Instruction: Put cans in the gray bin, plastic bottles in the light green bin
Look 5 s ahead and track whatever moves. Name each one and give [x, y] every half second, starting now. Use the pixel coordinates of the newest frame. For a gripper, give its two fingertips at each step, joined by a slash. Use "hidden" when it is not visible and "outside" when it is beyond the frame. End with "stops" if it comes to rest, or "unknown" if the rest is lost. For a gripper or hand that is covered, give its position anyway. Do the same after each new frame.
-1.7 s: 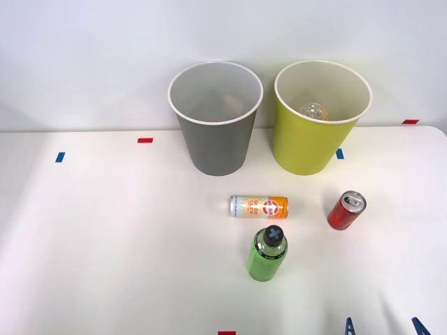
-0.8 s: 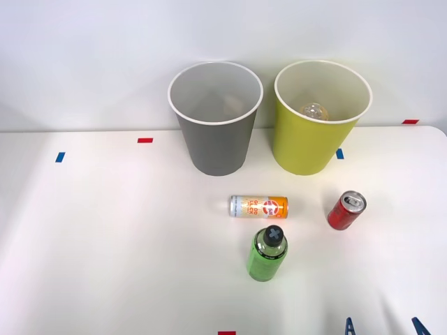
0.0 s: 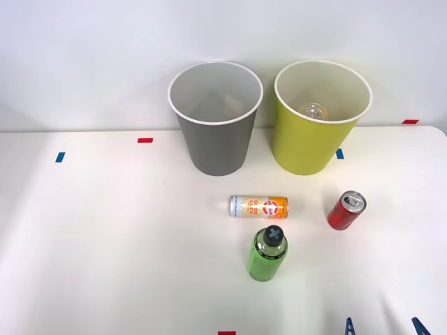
robot's right gripper: [352, 322]/[413, 322] [352, 322]/[413, 322] [352, 322]/[413, 322] [352, 322]/[413, 322] [352, 322]/[413, 322] [352, 322]/[413, 322] [342, 317]/[401, 315] [338, 297]/[395, 293] [334, 262]/[387, 259] [331, 237]/[381, 234] [331, 218]/[378, 215]

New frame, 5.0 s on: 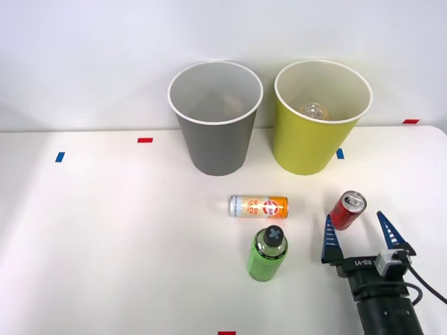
red soda can: [347, 210] [347, 210] [348, 210] [349, 210] [347, 208] [341, 193] [327, 145] [302, 96] [264, 75] [226, 53] [208, 60]
robot's right gripper: [331, 218]/[378, 215] [325, 203]/[370, 201] [326, 196]/[366, 194] [341, 195]/[353, 194] [340, 196]/[350, 195] [336, 177]/[339, 177] [320, 132]/[322, 131] [303, 76]/[306, 75] [265, 45]/[268, 44] [212, 22]/[215, 21] [197, 36]/[200, 35]

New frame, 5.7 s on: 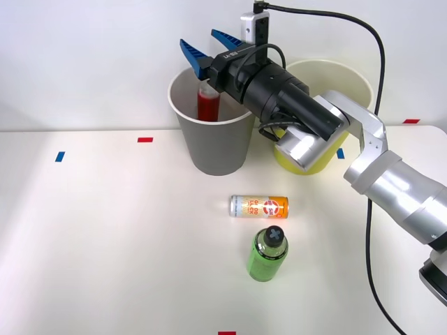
robot's right gripper: [184, 42]/[212, 34] [194, 41]/[233, 23] [223, 78]/[260, 56] [273, 130]/[305, 110] [327, 177]/[358, 167] [353, 199]/[386, 197] [353, 207]/[391, 210] [342, 211]/[387, 215] [347, 257]/[400, 255] [359, 310]/[421, 308] [352, 327]/[412, 324]

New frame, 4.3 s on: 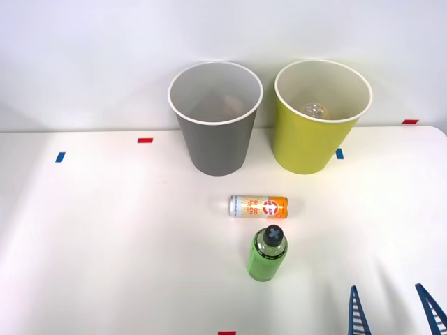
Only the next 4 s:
robot's right gripper: [357, 292]/[417, 290] [355, 326]/[416, 323] [347, 328]/[407, 324] stops

